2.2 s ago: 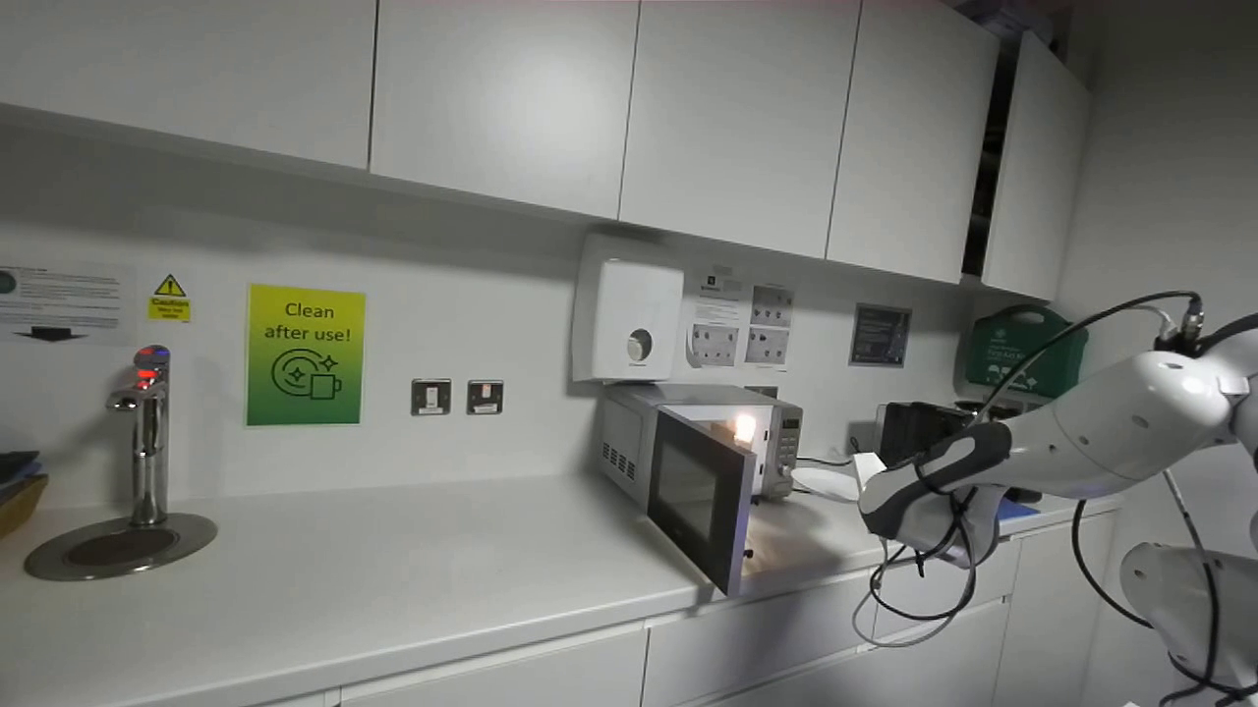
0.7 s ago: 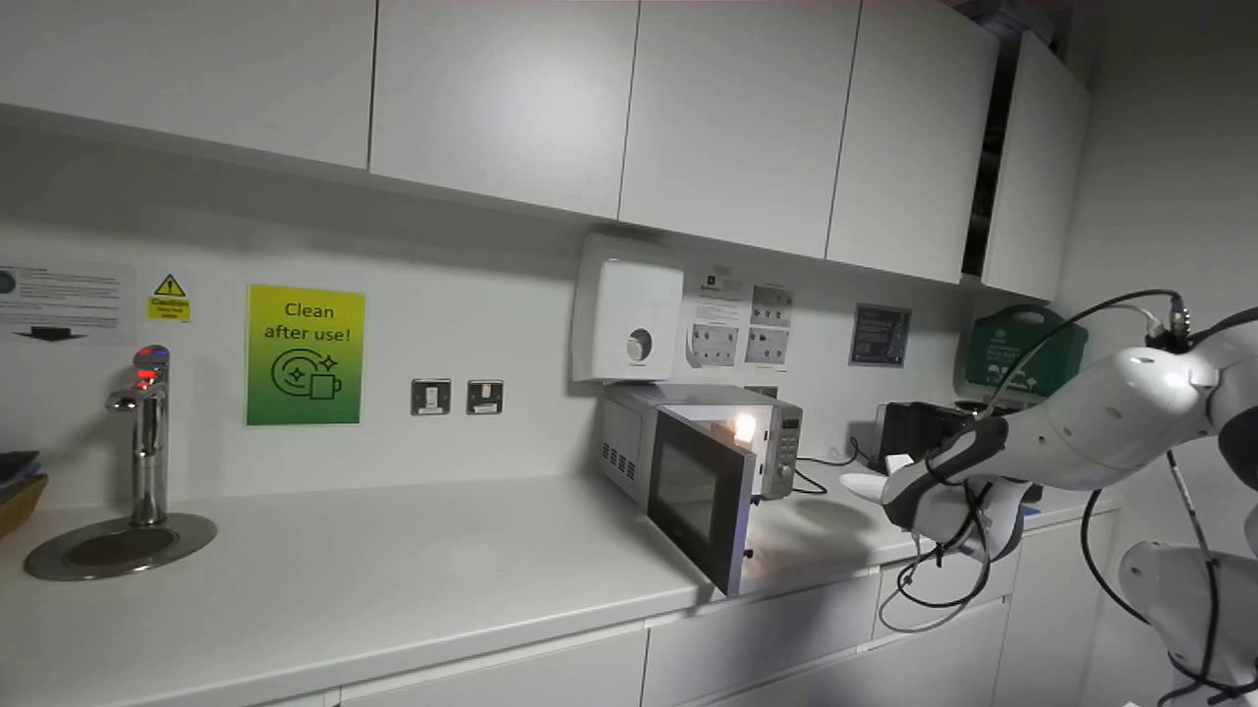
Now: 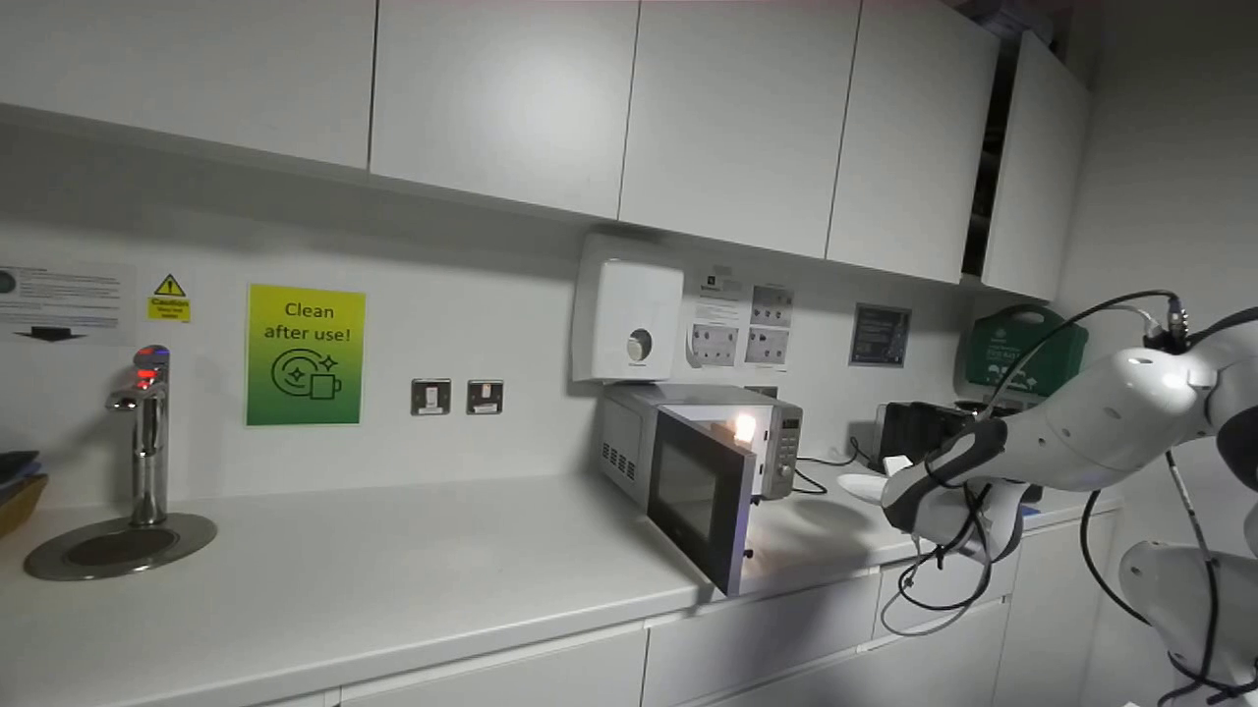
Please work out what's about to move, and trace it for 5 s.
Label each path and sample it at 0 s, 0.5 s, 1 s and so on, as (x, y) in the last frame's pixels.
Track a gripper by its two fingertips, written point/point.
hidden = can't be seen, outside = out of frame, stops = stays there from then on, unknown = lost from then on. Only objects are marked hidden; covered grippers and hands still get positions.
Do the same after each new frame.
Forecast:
white plate: (877, 491) (873, 493) (883, 493) (886, 495) (878, 501) (873, 506) (871, 509) stops
gripper: (909, 505)/(908, 504) (906, 508)/(905, 507) (912, 507)/(912, 506) (914, 508)/(913, 507) (901, 512)/(901, 511) (894, 516)/(894, 516) (892, 519)/(892, 518) (889, 521)/(889, 520) (884, 522)/(884, 521) stops

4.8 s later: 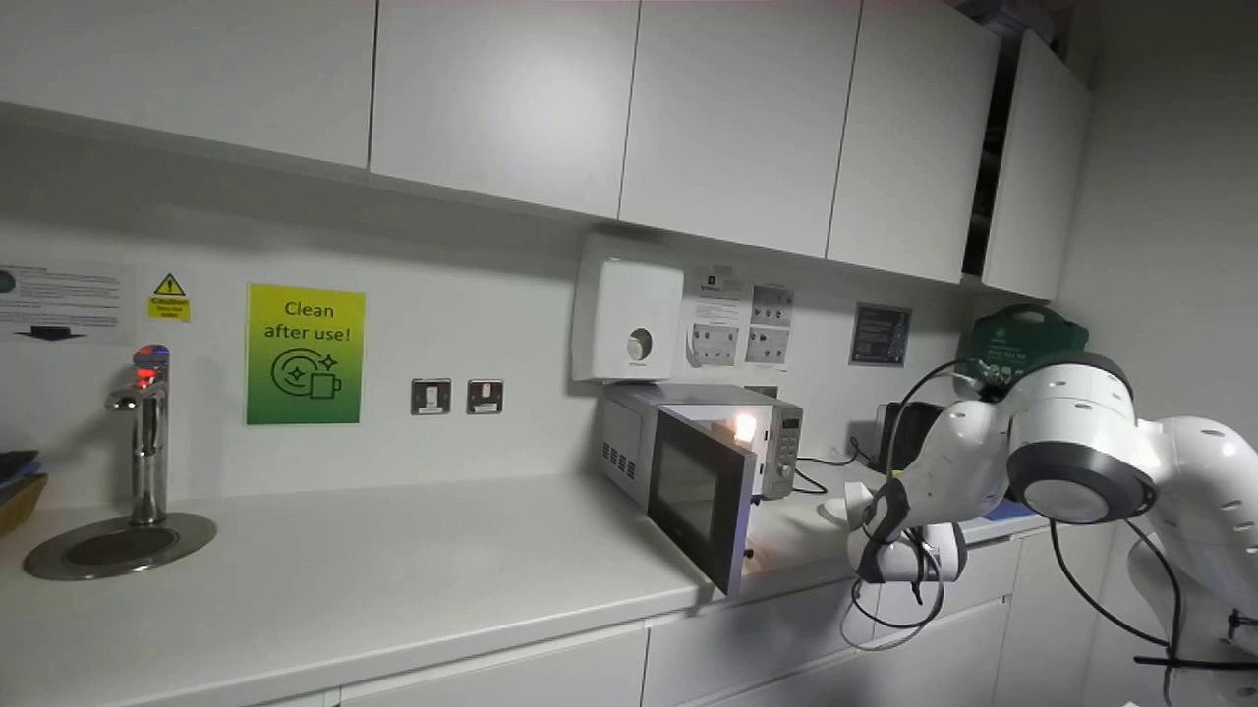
gripper: (881, 528)/(881, 527) (882, 529)/(882, 528) (881, 529)/(881, 528) (881, 529)/(881, 528) (883, 535)/(881, 521) (882, 536)/(878, 502) (869, 527)/(864, 489) (858, 512)/(854, 473) (867, 504)/(862, 466) (871, 491)/(867, 453) (877, 491)/(867, 453)

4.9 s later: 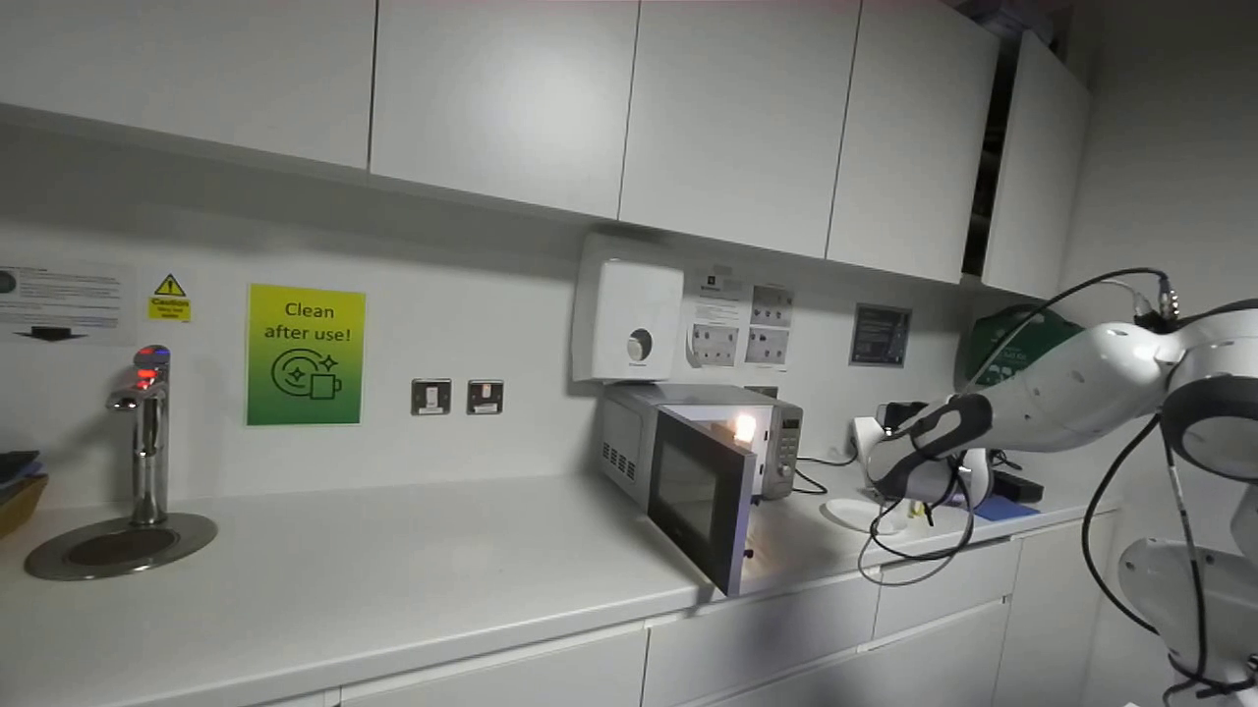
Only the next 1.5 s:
gripper: (876, 491)/(867, 453) (887, 490)/(871, 453) (904, 490)/(881, 454) (911, 488)/(886, 454)

